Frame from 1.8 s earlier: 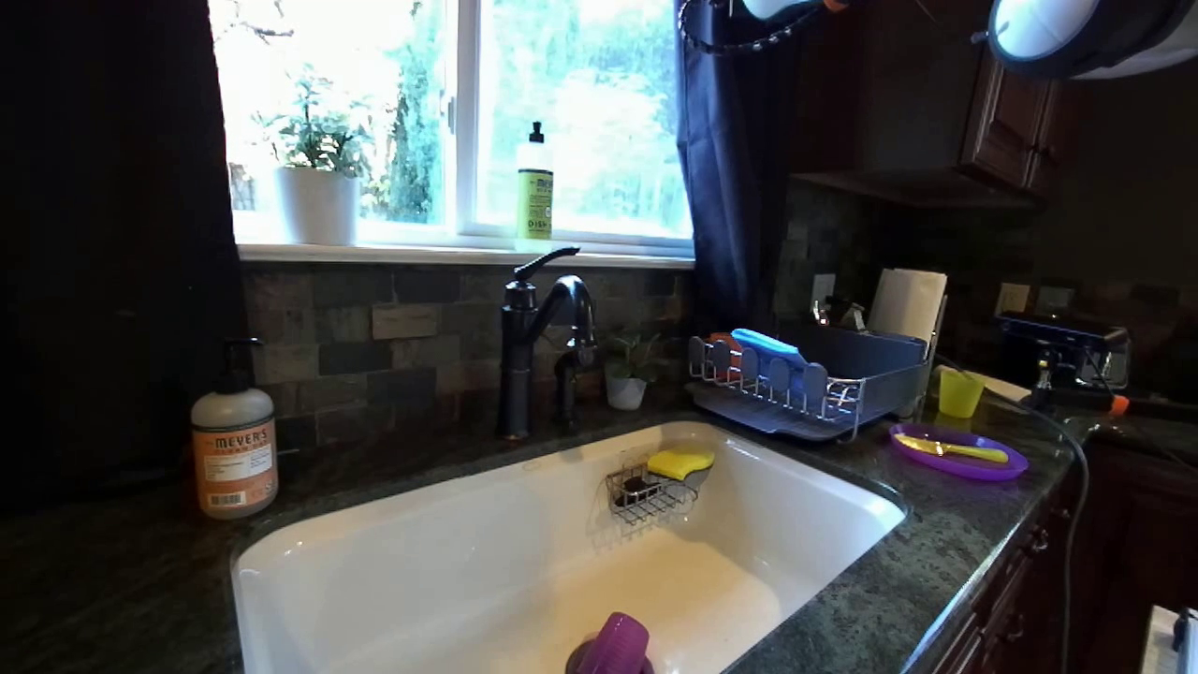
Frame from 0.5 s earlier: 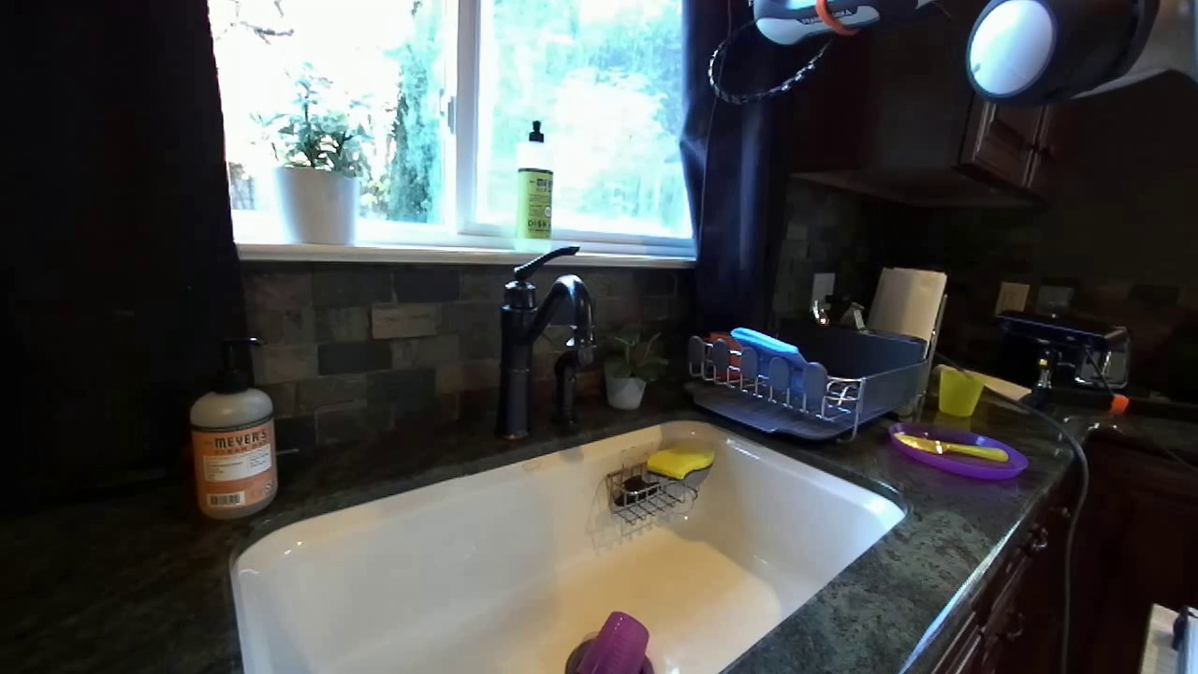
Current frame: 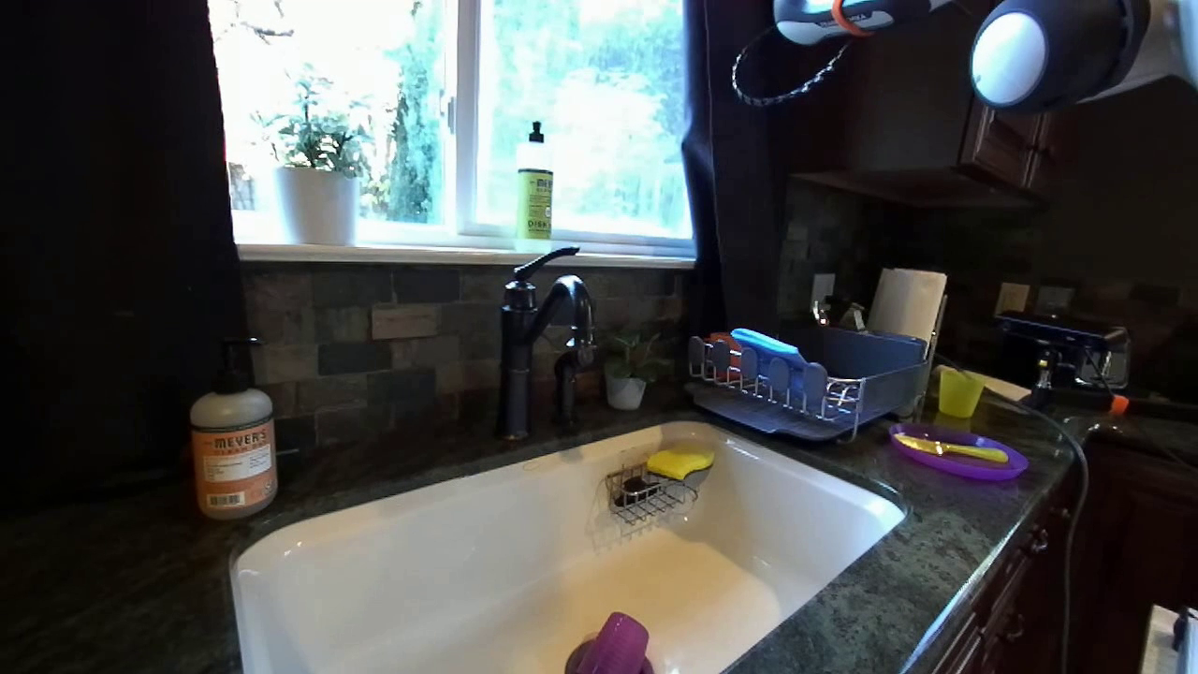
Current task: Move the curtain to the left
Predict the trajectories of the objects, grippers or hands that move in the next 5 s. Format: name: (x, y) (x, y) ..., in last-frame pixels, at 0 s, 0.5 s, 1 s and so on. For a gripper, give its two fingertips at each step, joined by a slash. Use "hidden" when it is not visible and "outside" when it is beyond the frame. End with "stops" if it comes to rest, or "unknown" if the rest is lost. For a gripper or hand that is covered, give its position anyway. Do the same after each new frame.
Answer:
black robot gripper: outside outside outside outside outside outside outside outside (672, 41)/(717, 41) (673, 52)/(718, 52) (674, 67)/(717, 67)

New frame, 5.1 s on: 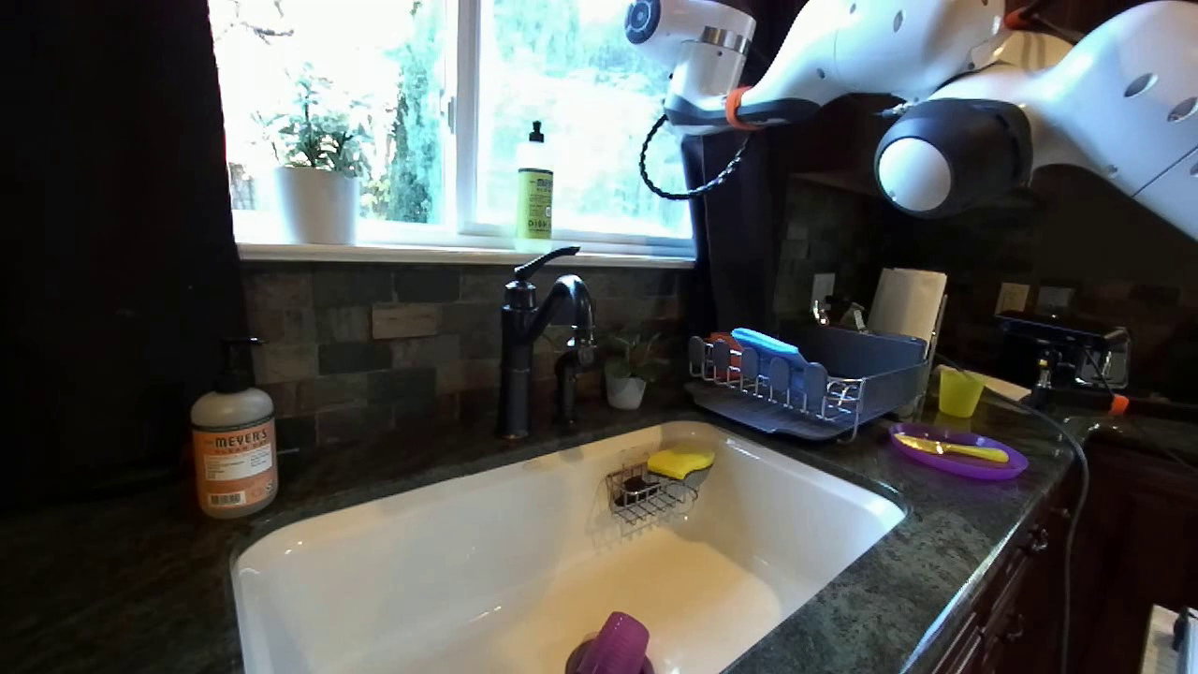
dark curtain: (737, 154) (737, 154) (737, 154) (737, 154) (737, 154) (727, 154) (704, 155) (666, 159) (658, 159) (653, 159) (646, 159)
black robot gripper: (674, 69)/(717, 69) (673, 79)/(710, 79) (681, 80)/(694, 80) (683, 77)/(689, 77) (678, 67)/(683, 67) (648, 68)/(653, 68) (618, 73)/(623, 73) (582, 40)/(587, 40) (564, 40)/(569, 40) (554, 46)/(560, 46) (543, 49)/(550, 49)

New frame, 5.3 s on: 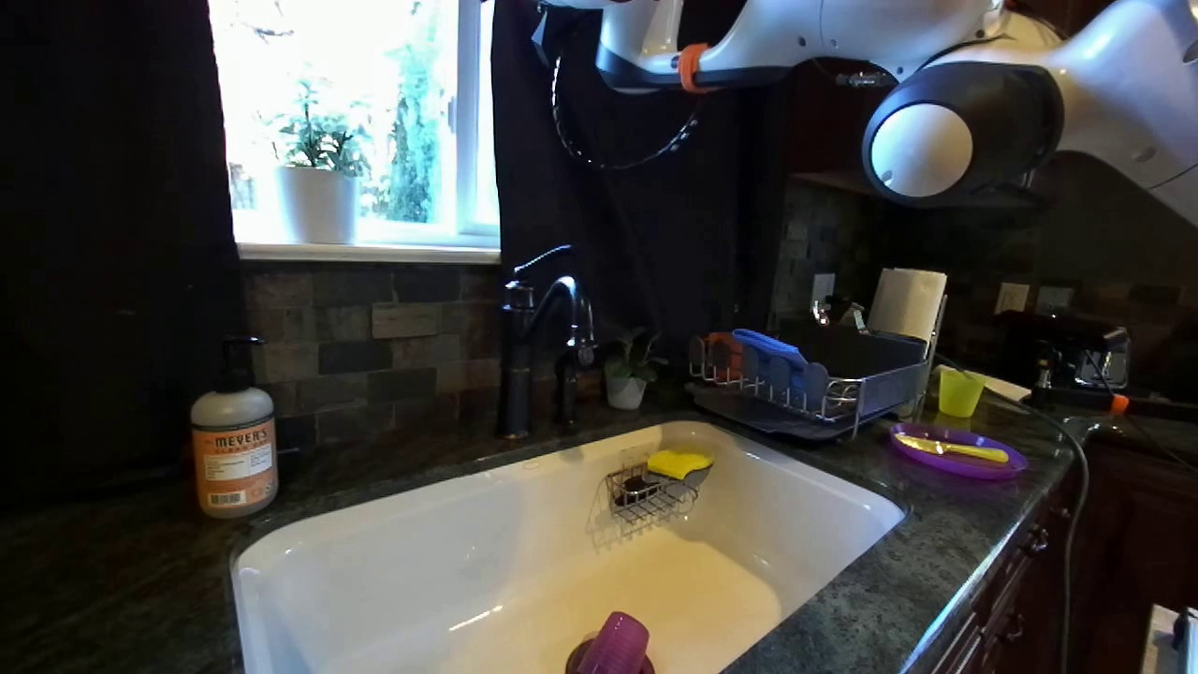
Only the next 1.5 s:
black robot gripper: (535, 51)/(543, 51) (544, 39)/(573, 39) (547, 21)/(589, 21) outside

